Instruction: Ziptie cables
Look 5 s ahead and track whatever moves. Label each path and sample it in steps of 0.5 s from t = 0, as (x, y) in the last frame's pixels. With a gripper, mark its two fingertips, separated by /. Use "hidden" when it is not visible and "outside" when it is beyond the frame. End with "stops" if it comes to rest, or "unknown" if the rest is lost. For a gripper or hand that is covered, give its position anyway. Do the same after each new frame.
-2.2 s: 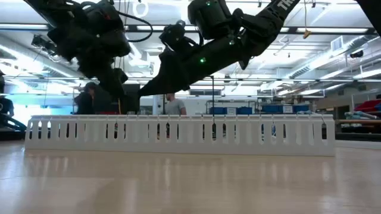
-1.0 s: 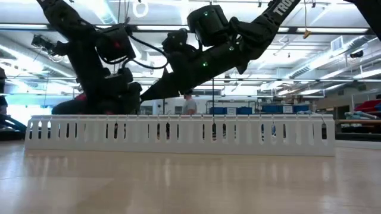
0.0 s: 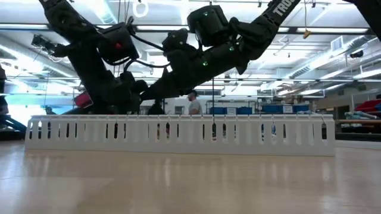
multicolored cable bundle: (158, 132) (156, 118) (197, 84) (196, 70) (196, 77) (198, 78) (197, 78) (197, 78) (198, 80) (190, 90) (167, 105)
black zip tie: (138, 115) (144, 100) (189, 55) (208, 53) (220, 57) (228, 71) (229, 86) (230, 101) (236, 102) (241, 93) (234, 99)
left gripper: (124, 134)/(128, 133) (135, 115)/(139, 114) (169, 58)/(173, 56) (173, 43)/(177, 41) (166, 53)/(170, 51) (165, 56)/(169, 53) (166, 55)/(169, 53) (166, 54)/(170, 52) (162, 59)/(166, 56) (144, 78)/(147, 75) (112, 108)/(116, 106)
right gripper: (141, 96)/(142, 99) (152, 80)/(154, 83) (200, 31)/(202, 34) (217, 34)/(219, 37) (233, 42)/(235, 45) (241, 59)/(243, 62) (241, 74)/(243, 76) (241, 88)/(244, 90) (247, 86)/(249, 88) (250, 73)/(252, 75) (238, 80)/(240, 83)

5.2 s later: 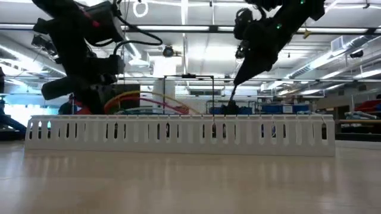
multicolored cable bundle: (158, 112) (155, 118) (159, 129) (160, 131) stops
black zip tie: (231, 102) (226, 113) (225, 114) (223, 113) (221, 112) (215, 108) stops
left gripper: (100, 120)/(104, 118) (89, 127)/(93, 125) (84, 131)/(95, 129) (125, 97)/(134, 94) (176, 55)/(180, 51) (186, 72)/(189, 64) (196, 80)/(200, 74) (199, 81)/(203, 75) (201, 81)/(205, 76) (205, 82)/(209, 78) (213, 91)/(216, 88)
right gripper: (233, 83)/(236, 86) (225, 93)/(228, 96) (224, 94)/(226, 96) (223, 93)/(225, 96) (221, 92)/(224, 95) (215, 87)/(217, 90) stops

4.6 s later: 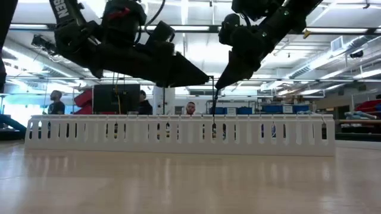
black zip tie: (215, 108) (215, 108) (215, 108) (215, 108) (215, 108) (216, 108) (217, 108) (217, 106) (217, 104) (216, 101) (215, 100)
left gripper: (206, 83)/(210, 78) (214, 93)/(217, 89) (217, 97)/(220, 94) (218, 99)/(220, 95) (217, 100)/(219, 97) (218, 103)/(220, 100) (220, 109)/(222, 106) (219, 110)/(221, 108) (219, 111)/(221, 108) (219, 111)/(220, 108) (217, 114)/(219, 112)
right gripper: (215, 87)/(217, 90) (215, 87)/(217, 90) (215, 87)/(217, 90) (215, 87)/(217, 90) (215, 87)/(217, 90) (215, 87)/(218, 90) (215, 85)/(218, 88) (215, 80)/(218, 83) (215, 77)/(218, 79) (213, 70)/(215, 72) (212, 68)/(215, 71)

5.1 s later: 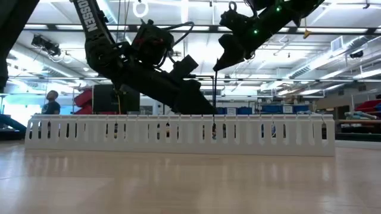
black zip tie: (215, 100) (213, 98) (214, 96) (213, 91) (213, 90) (216, 93) (221, 96) (226, 99) (232, 102) stops
left gripper: (217, 115)/(218, 112) (215, 116)/(217, 114) (215, 117)/(217, 115) (215, 117)/(217, 115) (215, 117)/(217, 114) (214, 120)/(217, 117) (200, 117)/(203, 113) (181, 112)/(186, 108) (163, 107)/(169, 102) (112, 120)/(125, 117) (91, 129)/(110, 127)
right gripper: (213, 68)/(215, 71) (210, 66)/(212, 69) (213, 61)/(215, 64) (211, 51)/(214, 54) (211, 49)/(214, 52) (213, 57)/(215, 60) (216, 65)/(218, 68) (218, 73)/(221, 76) (221, 80)/(224, 83) stops

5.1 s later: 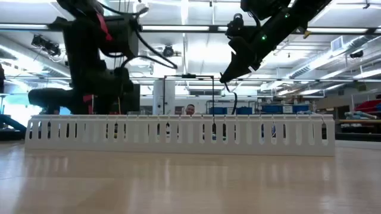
multicolored cable bundle: (161, 133) (161, 133) (160, 131) (155, 123) (150, 119) (146, 116) (140, 108) (135, 100) (122, 109) (113, 117) (111, 118)
black zip tie: (234, 102) (234, 102) (232, 102) (234, 99) (232, 86) (236, 82) hidden hidden hidden (235, 80) (235, 80)
left gripper: (88, 131)/(109, 129) (93, 136)/(106, 134) (94, 133)/(101, 132) (91, 122)/(95, 121) (82, 115)/(86, 114) (77, 111)/(81, 109) (77, 100)/(81, 98) (76, 90)/(80, 88) (52, 103)/(56, 101) (33, 115)/(38, 113) (32, 116)/(36, 114)
right gripper: (220, 80)/(222, 83) (220, 80)/(222, 83) (217, 78)/(220, 81) (211, 71)/(214, 75) (196, 30)/(197, 39) (185, 31)/(189, 40) (167, 53)/(172, 62) (148, 75)/(155, 84) (131, 103)/(143, 110) (119, 117)/(133, 124) (115, 111)/(125, 117)

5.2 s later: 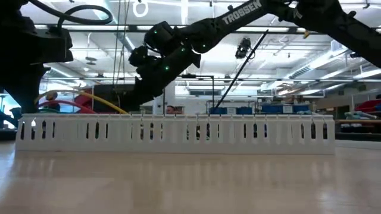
multicolored cable bundle: (111, 118) (111, 118) (112, 117) (112, 117) (113, 117) (113, 117) (113, 117) (118, 115) (135, 110) (182, 102) (193, 100)
black zip tie: (235, 80) (238, 80) (244, 81) (244, 81) (245, 81) (245, 82) (246, 82) (251, 84) (264, 86) (219, 76) (239, 71)
left gripper: (31, 117)/(36, 115) (32, 116)/(37, 115) (33, 116)/(38, 114) (34, 116)/(39, 114) (35, 115)/(40, 114) (35, 115)/(40, 114) (35, 115)/(40, 114) (40, 113)/(45, 111) (76, 104)/(80, 102) (138, 107)/(142, 105) (157, 107)/(161, 104)
right gripper: (114, 108)/(122, 114) (135, 124)/(143, 127) (146, 130)/(149, 131) (145, 129)/(149, 131) (144, 129)/(148, 130) (145, 129)/(148, 130) (146, 127)/(150, 128) (148, 106)/(151, 108) (172, 78)/(175, 80) (206, 69)/(209, 70) (231, 67)/(234, 69)

